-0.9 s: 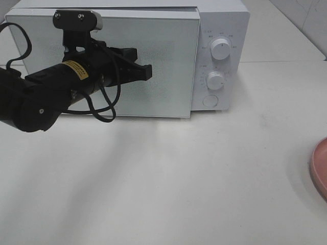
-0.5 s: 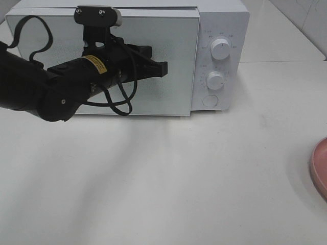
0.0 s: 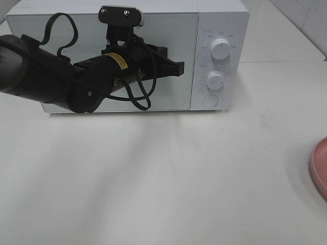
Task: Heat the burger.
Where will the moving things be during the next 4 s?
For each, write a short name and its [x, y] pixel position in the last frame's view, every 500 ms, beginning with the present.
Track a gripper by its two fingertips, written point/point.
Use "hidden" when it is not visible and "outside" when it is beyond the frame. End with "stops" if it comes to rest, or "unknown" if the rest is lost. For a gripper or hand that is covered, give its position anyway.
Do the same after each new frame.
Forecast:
black robot gripper: [183, 68]/[167, 53] [185, 61]/[168, 45] [183, 78]/[166, 60] [151, 130]/[134, 123] [79, 130]/[27, 120] outside outside outside outside

